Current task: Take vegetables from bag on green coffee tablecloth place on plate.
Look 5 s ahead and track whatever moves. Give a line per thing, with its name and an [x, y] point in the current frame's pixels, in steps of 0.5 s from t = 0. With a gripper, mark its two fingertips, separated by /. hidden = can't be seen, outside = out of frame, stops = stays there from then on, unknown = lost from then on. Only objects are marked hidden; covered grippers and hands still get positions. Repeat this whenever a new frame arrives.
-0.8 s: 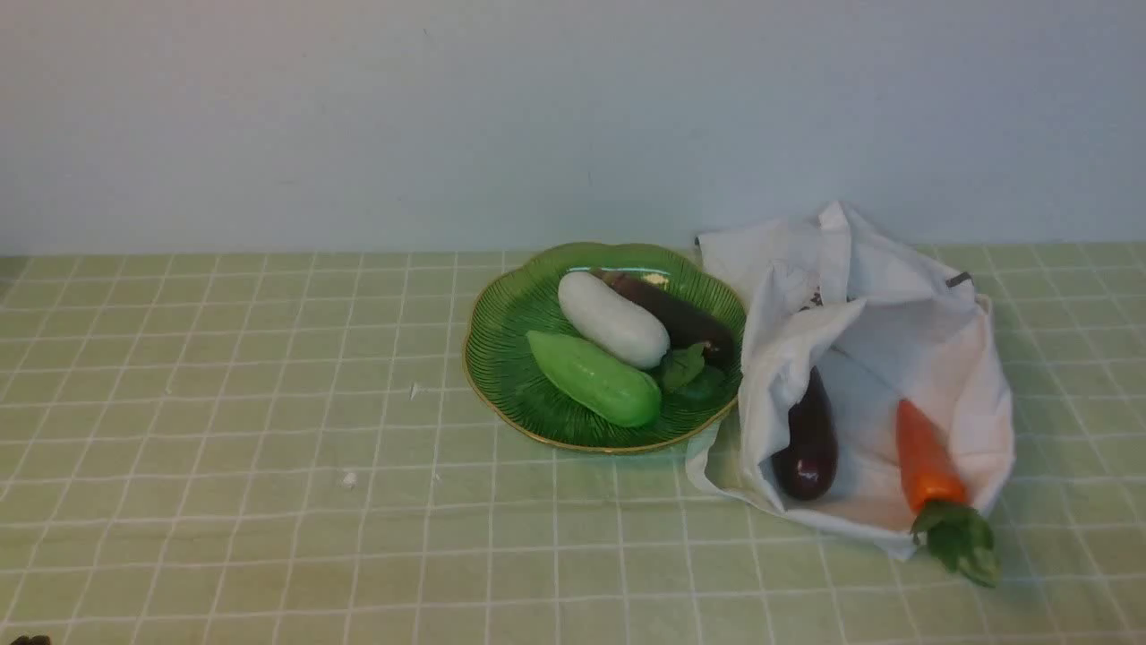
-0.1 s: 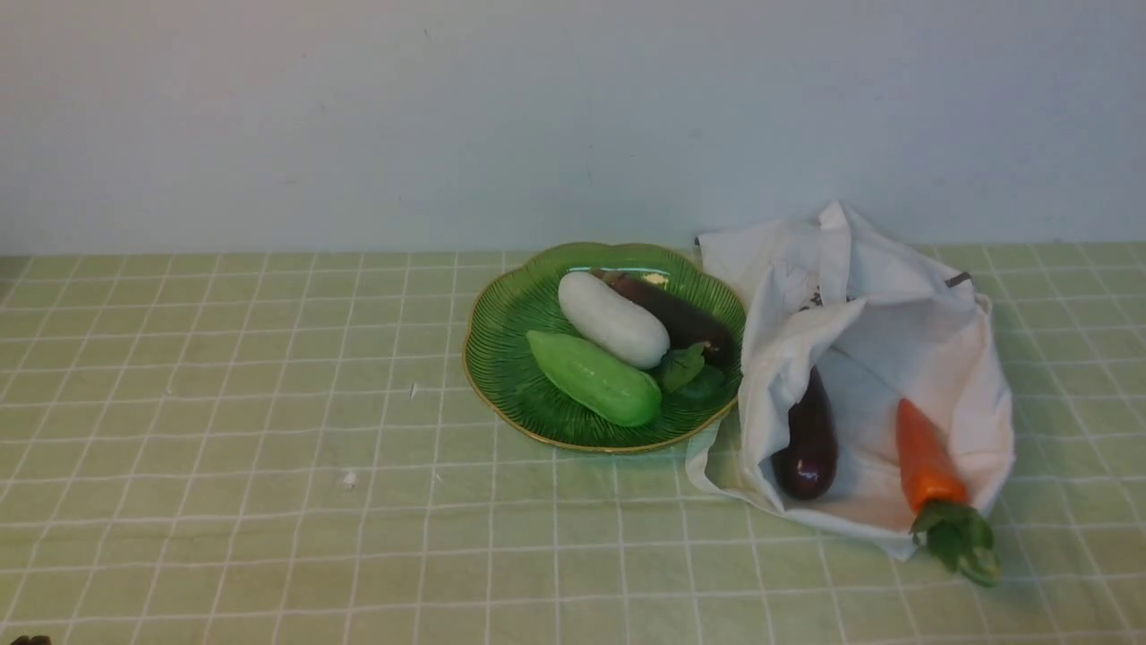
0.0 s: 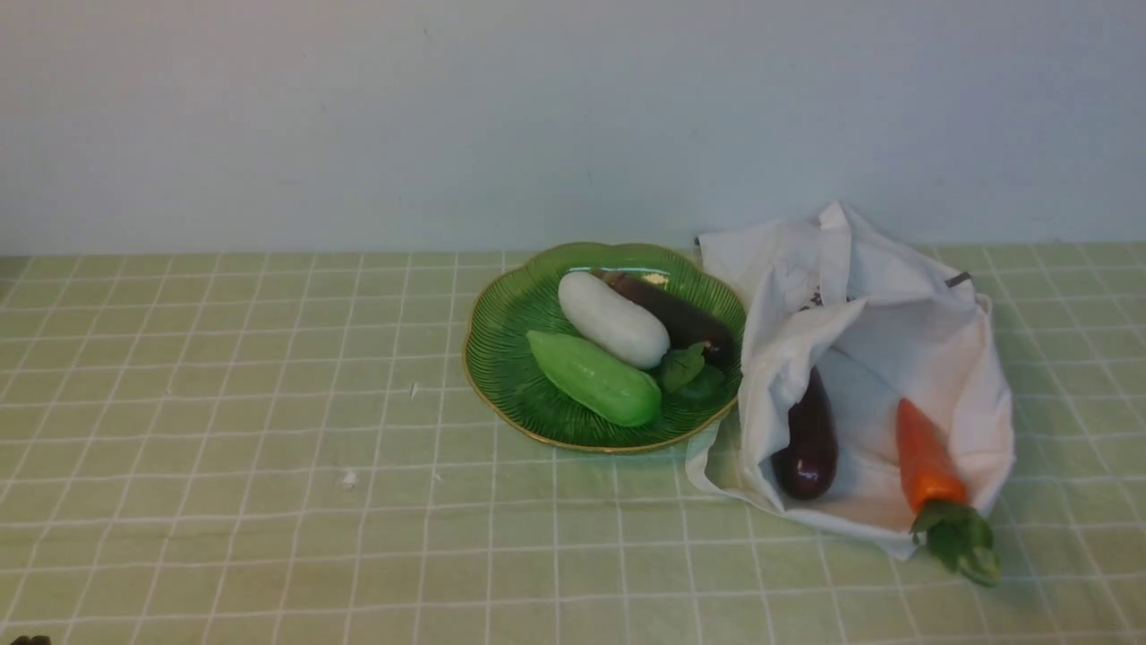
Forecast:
orange carrot with green leaves: [940, 489] [940, 489] [940, 489] [940, 489] [940, 489] [940, 489] [937, 491] [942, 487] [940, 468] [927, 441] [748, 352]
robot's right gripper: outside outside outside outside outside [1031, 516]/[1041, 518] [923, 438]/[985, 452] [883, 483]/[943, 490] [916, 473]/[958, 476] [888, 462]/[930, 462] [654, 298]/[687, 283]

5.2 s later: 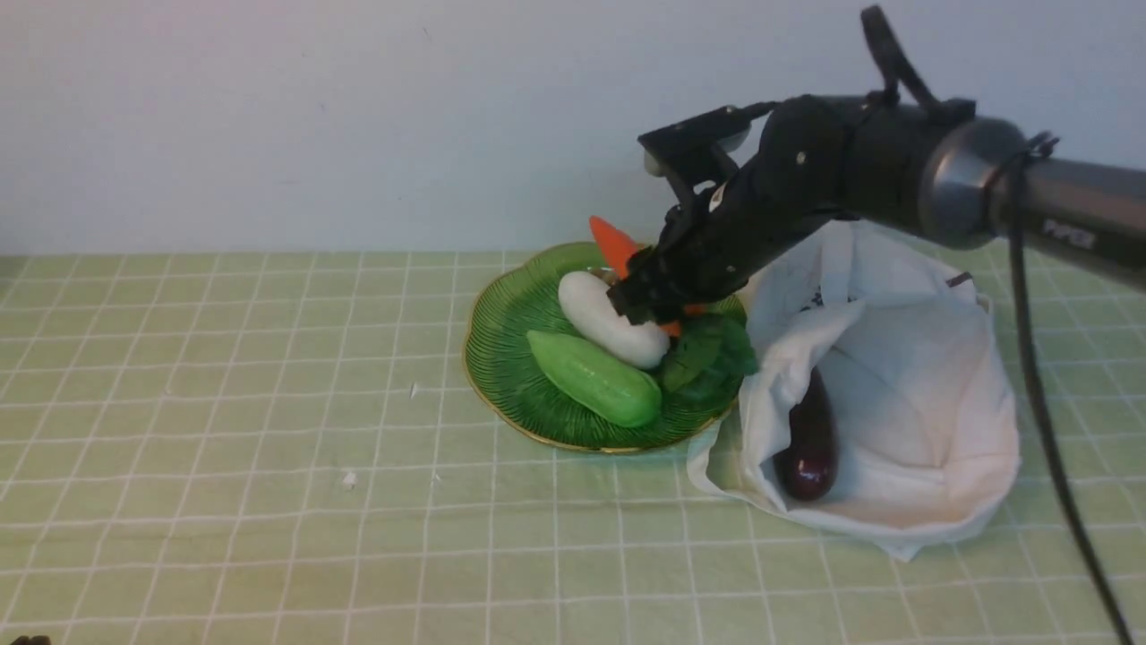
orange carrot with green leaves: [671, 315] [673, 357] stops
robot's right gripper: [631, 311]/[665, 295] [616, 293]/[687, 261] [855, 112]/[866, 105] outside outside outside outside outside outside outside outside

